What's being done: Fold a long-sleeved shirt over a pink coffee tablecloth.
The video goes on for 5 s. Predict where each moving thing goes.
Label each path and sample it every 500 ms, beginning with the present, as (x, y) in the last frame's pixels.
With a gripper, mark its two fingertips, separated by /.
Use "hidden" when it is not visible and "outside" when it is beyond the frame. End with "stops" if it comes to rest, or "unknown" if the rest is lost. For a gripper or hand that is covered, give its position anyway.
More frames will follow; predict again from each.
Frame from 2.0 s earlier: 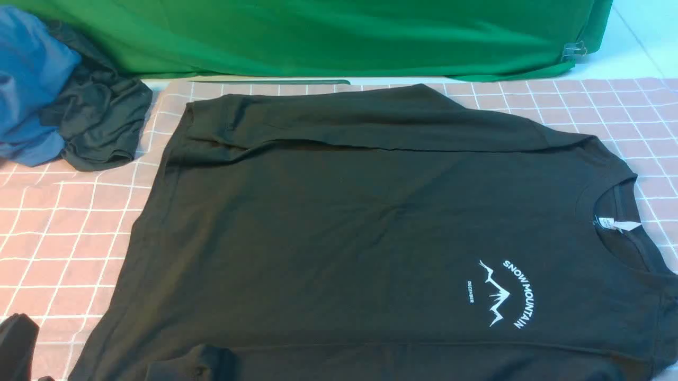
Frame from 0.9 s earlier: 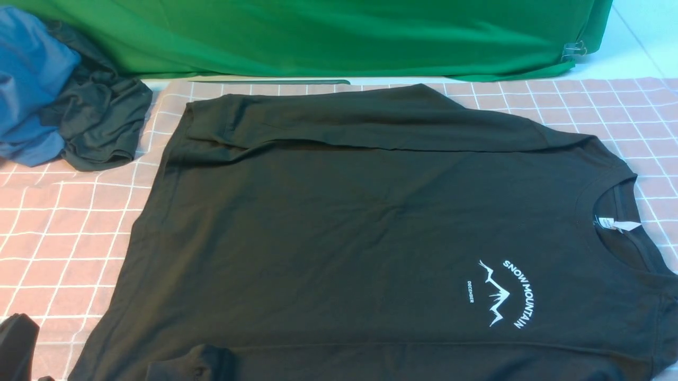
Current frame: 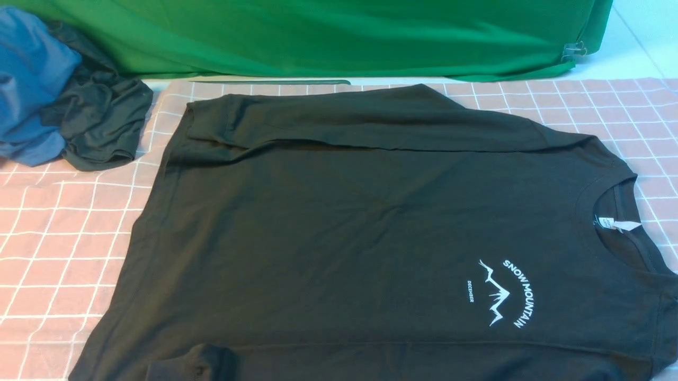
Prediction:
robot's left gripper: outside (167, 305)/(168, 305) (181, 339)/(196, 339) (183, 349)/(233, 356) (205, 333)/(210, 334) (204, 210)/(208, 212) (204, 205)/(208, 208) (174, 204)/(199, 212) (206, 217)/(213, 218) (197, 221)/(243, 233) (230, 236)/(233, 237)
robot's right gripper: outside (669, 187)/(673, 186) (627, 208)/(631, 207) (626, 206)/(630, 205) (624, 204)/(627, 203) (624, 200)/(628, 199) (624, 194)/(629, 192) (620, 221)/(626, 219) (605, 259)/(610, 257) (604, 253)/(609, 251) (604, 252)/(609, 250)

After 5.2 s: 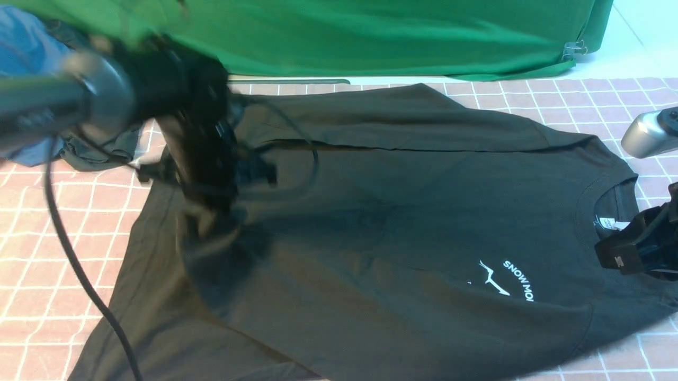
robot's left gripper: (220, 205)/(223, 205) (174, 158)/(178, 158) (169, 150)/(178, 149) (169, 101)/(201, 93) (189, 115)/(218, 108) (184, 134)/(210, 126) (193, 118)/(196, 117) (176, 66)/(179, 65) (195, 91)/(199, 90) (200, 158)/(204, 157) (166, 179)/(171, 179)
robot's right gripper: (604, 252)/(609, 250) (604, 252)/(609, 250) (600, 251)/(606, 249) (600, 251)/(605, 249) (600, 251)/(606, 250) (600, 251)/(606, 249) (600, 251)/(606, 249) (599, 245)/(605, 243) (594, 227)/(600, 226) (585, 230)/(591, 229) (568, 214)/(576, 213)

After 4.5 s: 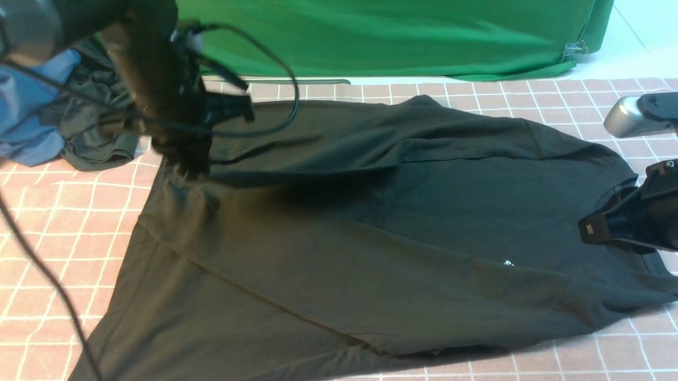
robot's left gripper: (197, 164)/(201, 163) (166, 179)/(171, 179) (167, 179)/(171, 179) (170, 176)/(175, 175) (174, 169)/(179, 169) (168, 165)/(173, 165) (167, 174)/(171, 174) (165, 236)/(170, 236) (124, 226)/(166, 227) (105, 339)/(107, 338) (65, 362)/(94, 353)
robot's right gripper: (585, 229)/(591, 228) (566, 208)/(573, 207) (557, 162)/(581, 165) (542, 162)/(571, 167) (540, 150)/(567, 156) (557, 132)/(561, 132) (577, 130)/(580, 131) (574, 131)/(583, 132) (585, 94)/(597, 96) (630, 146)/(633, 146) (598, 181)/(601, 181)

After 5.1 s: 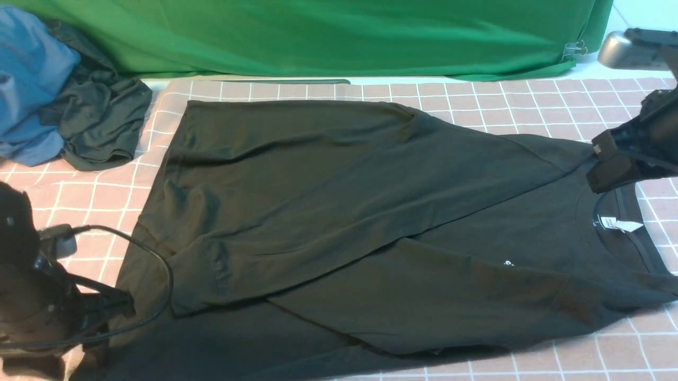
dark long-sleeved shirt: (358, 240) (358, 240) (358, 240) (358, 240) (361, 240) (364, 234) (373, 210) (383, 185) (390, 165) stops
robot's left gripper: (63, 366)/(100, 355) (92, 372)/(109, 366) (83, 349)/(87, 348) (82, 339)/(86, 338) (81, 329)/(86, 328) (80, 293)/(84, 291) (115, 177)/(118, 175) (167, 95)/(170, 94) (179, 78)/(182, 76) (190, 71)/(194, 69) (187, 67)/(206, 55)
robot's right gripper: (594, 181)/(598, 181) (587, 193)/(591, 192) (571, 313)/(591, 309) (532, 346)/(563, 324) (562, 329)/(564, 326) (592, 326)/(595, 323) (592, 220)/(595, 218) (564, 153)/(567, 152) (541, 135)/(543, 134) (533, 124)/(538, 122) (519, 80)/(525, 78)

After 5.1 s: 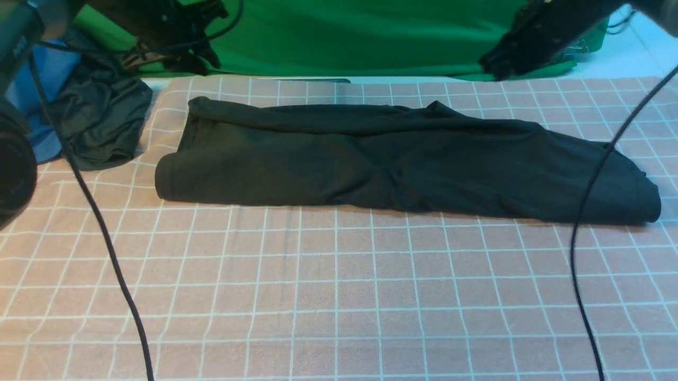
dark long-sleeved shirt: (392, 162) (392, 162) (392, 161) (392, 161) (391, 160) (389, 158) (389, 158) (389, 158) (389, 159) (385, 164) (374, 169)
robot's left gripper: (209, 68)/(220, 62) (291, 148)/(292, 148) (289, 151)/(290, 151) (297, 117)/(298, 117) (276, 81)/(277, 80) (230, 83)/(231, 83) (144, 132)/(147, 131) (157, 172)/(193, 158) (175, 175)/(177, 174) (143, 190)/(145, 190) (123, 204)/(126, 204)
robot's right gripper: (495, 77)/(498, 75) (433, 134)/(435, 133) (446, 96)/(448, 95) (453, 91)/(455, 90) (426, 94)/(428, 93) (463, 49)/(465, 48) (536, 105)/(538, 104) (531, 98)/(534, 97) (531, 96)/(533, 95) (537, 91)/(541, 90) (650, 111)/outside

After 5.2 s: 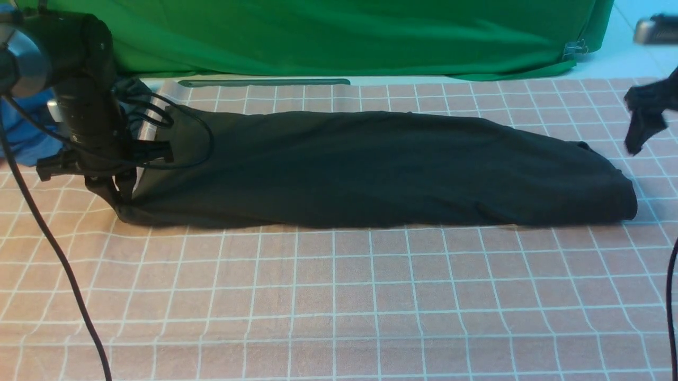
dark long-sleeved shirt: (370, 170) (369, 170) (381, 172) (415, 177) (371, 175) (323, 169) (318, 173) (312, 176) stops
robot's left gripper: (122, 206)/(125, 206) (127, 207)/(129, 206) (131, 207)/(134, 207) (145, 222)/(148, 221) (101, 176)/(124, 172) (96, 134)/(114, 128) (102, 130)/(120, 125) (110, 127)/(127, 121) (113, 126)/(130, 121) (189, 93)/(203, 85) (240, 182)/(254, 178)
robot's right gripper: (630, 147)/outside (582, 192)/(626, 194) (599, 185)/(607, 185) (662, 152)/(672, 151) (546, 57)/(554, 56) (296, 64)/(304, 64) (229, 132)/(237, 132) (208, 148)/(236, 151) (245, 132)/(269, 132) (406, 56)/(408, 56) (444, 77)/(447, 76)

